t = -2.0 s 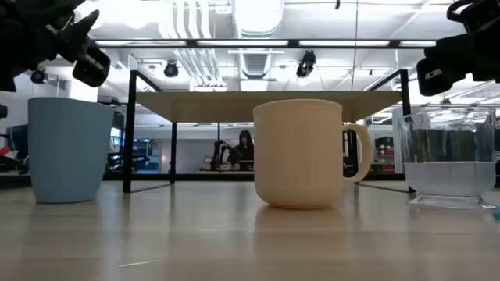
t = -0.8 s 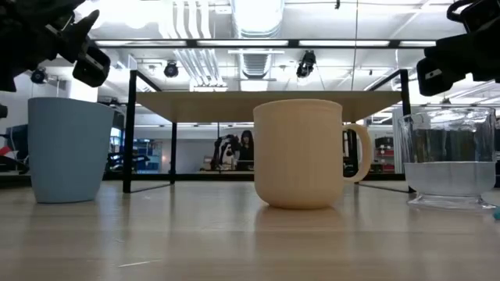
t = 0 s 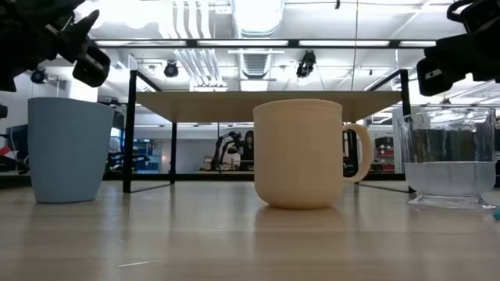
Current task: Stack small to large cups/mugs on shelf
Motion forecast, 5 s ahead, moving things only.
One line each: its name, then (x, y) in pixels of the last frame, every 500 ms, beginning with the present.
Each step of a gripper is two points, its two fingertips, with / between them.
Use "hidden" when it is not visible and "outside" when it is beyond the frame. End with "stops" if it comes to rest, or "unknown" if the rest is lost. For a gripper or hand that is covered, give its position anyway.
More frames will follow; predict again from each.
robot's left gripper: (96, 19)/(85, 8) (96, 19)/(85, 8) (96, 19)/(85, 8) (97, 18)/(86, 7) (119, 27)/(112, 18) outside outside outside outside outside outside
robot's right gripper: (435, 45)/(426, 50) (435, 45)/(426, 50) (434, 43)/(426, 48) (431, 26)/(423, 32) outside outside outside outside outside outside outside

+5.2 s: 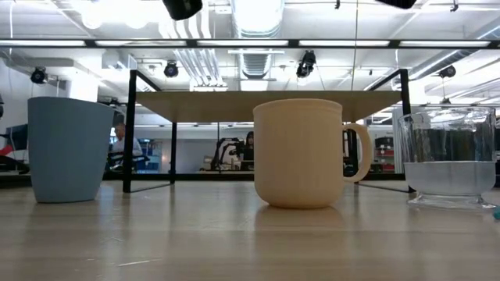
clear glass cup: (448, 158) (448, 158) (449, 158) (458, 165) (460, 168) stops
robot's right gripper: outside (421, 65)/(408, 78) (422, 108)/(410, 116) (419, 126)/(408, 131) (416, 97)/(405, 105) (428, 91)/(415, 101) (472, 48)/(455, 62) outside outside outside outside

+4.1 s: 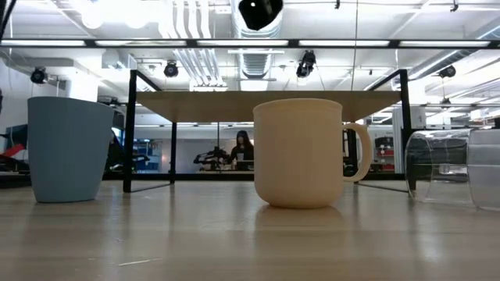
robot's left gripper: outside outside (380, 12)/outside (404, 29)/outside (409, 26)/outside (416, 25)/outside (419, 59)/(430, 28) (419, 58)/(430, 26) (419, 57)/(430, 26) (420, 53)/(429, 20) (421, 49)/(428, 15)
robot's right gripper: outside outside outside outside outside outside outside outside outside outside (496, 137)/outside

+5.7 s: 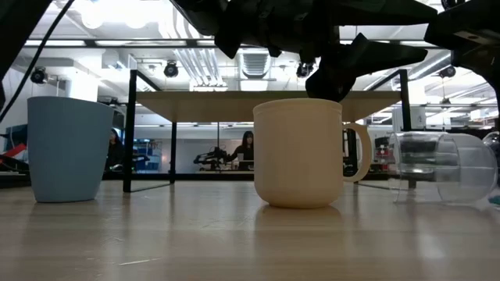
clear glass cup: (447, 168) (446, 144) (448, 84) (448, 58) (445, 57) (424, 44) (425, 41) (425, 37) (423, 34) (420, 31) (403, 25)
robot's left gripper: (420, 49)/(427, 14) (419, 52)/(425, 17) (402, 29)/outside (394, 43)/(402, 13) (389, 34)/(398, 4) (390, 33)/(399, 4) (394, 21)/(394, 20) (394, 17)/(394, 17) (396, 12)/(396, 12) (394, 3)/(394, 3) (387, 11)/(387, 11)
robot's right gripper: outside outside outside outside outside (477, 31)/(477, 31) (468, 28)/(468, 28) (470, 12)/(470, 12) (472, 5)/(472, 5) outside outside/(470, 1)

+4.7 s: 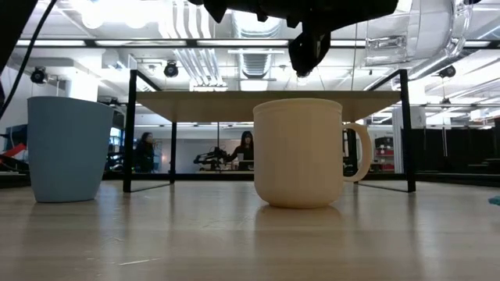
clear glass cup: (418, 30) (393, 22) (340, 14) (245, 5) (192, 40) (180, 63) (185, 71) (188, 72) stops
robot's left gripper: (389, 5)/(389, 5) (371, 28)/(371, 28) outside outside (171, 17)/(171, 17) (170, 55)/(170, 55) (167, 67)/(167, 67) (176, 60)/(176, 60) (180, 68)/(177, 66) (193, 39)/(191, 36) outside
robot's right gripper: outside outside outside outside outside/(429, 2) outside/(426, 4) outside/(425, 4) (412, 0)/(415, 7) (411, 1)/(414, 7) (411, 1)/(414, 7) outside

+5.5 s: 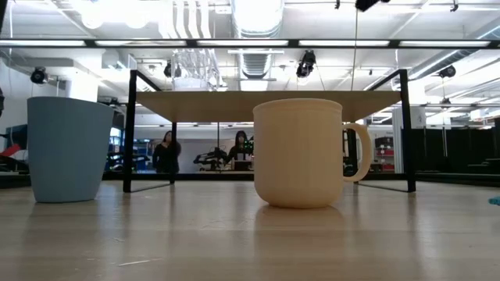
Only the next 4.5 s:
beige mug: (305, 154) (305, 154) (305, 154) (305, 154) (305, 154) (305, 154) (317, 153) (303, 133) (288, 90) (279, 40)
robot's right gripper: outside/(358, 7) (315, 31)/(312, 37) (313, 30)/(304, 42) (324, 23)/(310, 44) (323, 57)/(309, 74) (323, 104)/(310, 115) (287, 109)/(280, 118) (303, 134)/(301, 135) (272, 32)/(272, 33) (265, 11)/(265, 11)

